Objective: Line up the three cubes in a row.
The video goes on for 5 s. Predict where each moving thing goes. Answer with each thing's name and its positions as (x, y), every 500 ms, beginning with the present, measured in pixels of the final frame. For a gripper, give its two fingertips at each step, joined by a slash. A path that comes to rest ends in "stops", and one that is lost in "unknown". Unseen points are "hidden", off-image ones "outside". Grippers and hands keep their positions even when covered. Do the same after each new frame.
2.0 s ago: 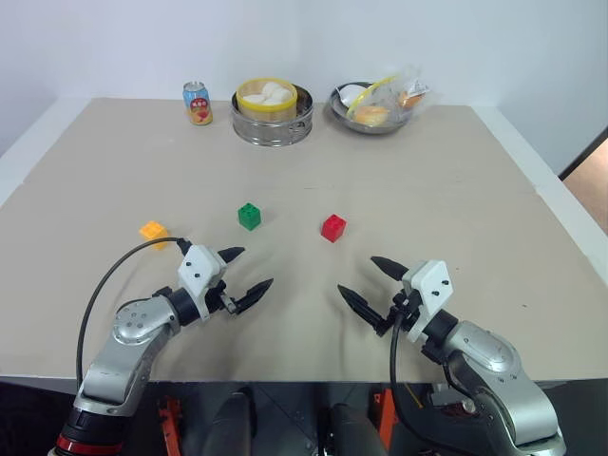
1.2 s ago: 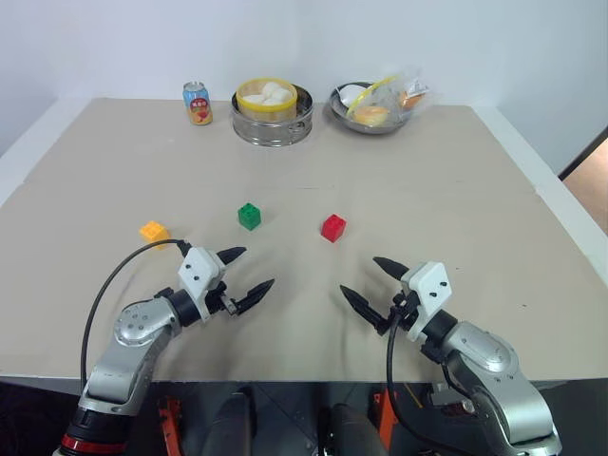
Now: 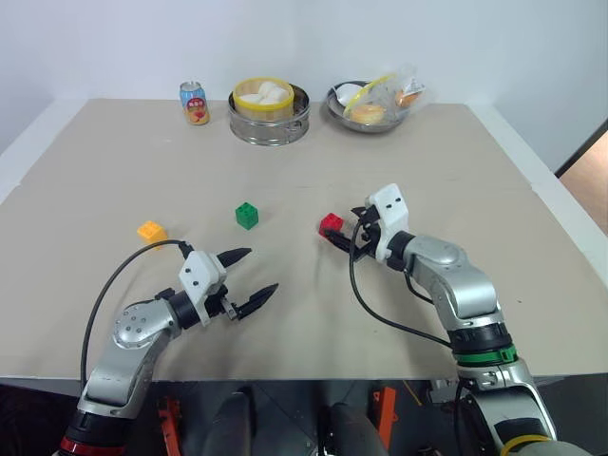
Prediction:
red cube: (333, 227) (330, 226) (330, 223) (322, 245) (314, 286) (314, 295) (316, 294) (319, 295) stops
left gripper: (252, 250)/(279, 283) (253, 250)/(280, 284) (252, 250)/(279, 283) (252, 258)/(278, 294) (255, 270)/(276, 310) (256, 272)/(276, 312) (256, 272)/(276, 311) (258, 274)/(276, 315) (259, 276)/(276, 319) (258, 276)/(275, 319) (228, 235)/(258, 261)
right gripper: (351, 210)/(322, 229) (345, 209)/(316, 226) (340, 215)/(318, 225) (329, 235)/(310, 251) (315, 272)/(304, 297) (314, 281)/(304, 306) (316, 279)/(308, 305) (319, 279)/(310, 310) (322, 278)/(312, 317) (315, 268)/(307, 311) (293, 231)/(277, 274)

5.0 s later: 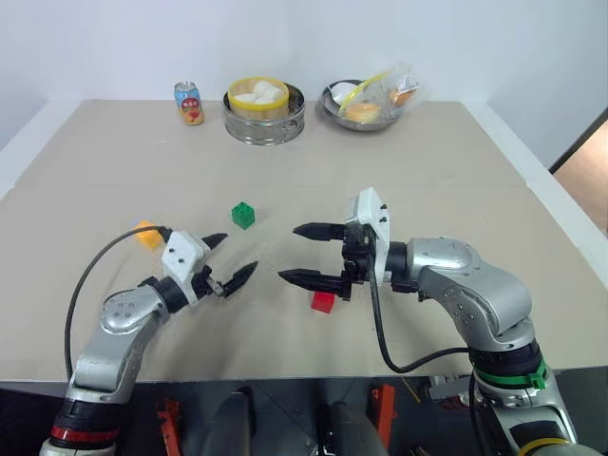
green cube: (243, 216) (243, 216) (243, 216) (243, 216) (242, 219) (248, 244) (275, 284) (280, 287) (280, 291) stops
left gripper: (228, 235)/(258, 261) (215, 220)/(248, 236) (218, 215)/(250, 230) (226, 208)/(256, 225) (234, 210)/(256, 221) (244, 234)/(262, 250) (276, 272)/(286, 295) (283, 275)/(292, 299) (284, 279)/(291, 303) (275, 261)/(279, 303) (203, 231)/(230, 256)
right gripper: (293, 231)/(277, 274) (295, 218)/(278, 260) (300, 219)/(281, 258) (306, 220)/(284, 256) (309, 222)/(288, 258) (309, 231)/(291, 271) (296, 256)/(288, 303) (298, 257)/(289, 304) (299, 258)/(290, 305) (299, 258)/(290, 305) (282, 239)/(269, 286)

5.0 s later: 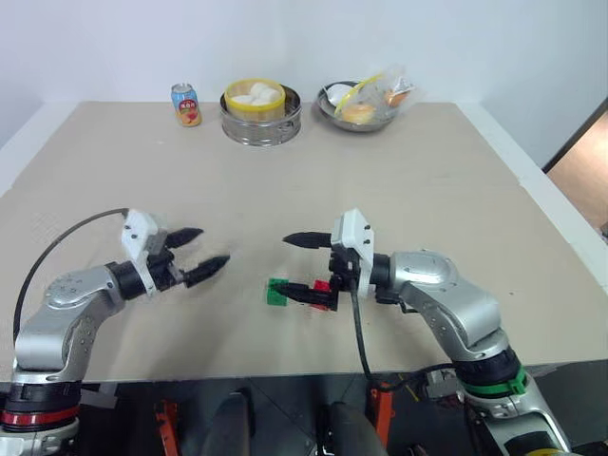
yellow cube: hidden (145, 236) (145, 236) (143, 236) (143, 236) (143, 237) (199, 266) (226, 291) stops
left gripper: (203, 231)/(230, 256) (147, 229)/(189, 234) (135, 226)/(176, 233) (126, 225)/(166, 234) (127, 225)/(165, 234) (134, 229)/(166, 235) (205, 256)/(219, 271) (241, 283)/(245, 302) (243, 284)/(245, 310) (232, 264)/(240, 298) (212, 221)/(233, 252)
right gripper: (282, 239)/(269, 286) (275, 234)/(260, 278) (278, 236)/(264, 281) (279, 237)/(267, 283) (282, 237)/(270, 284) (283, 237)/(271, 283) (285, 241)/(274, 287) (286, 247)/(275, 295) (288, 251)/(277, 300) (296, 242)/(282, 288) (313, 218)/(291, 258)

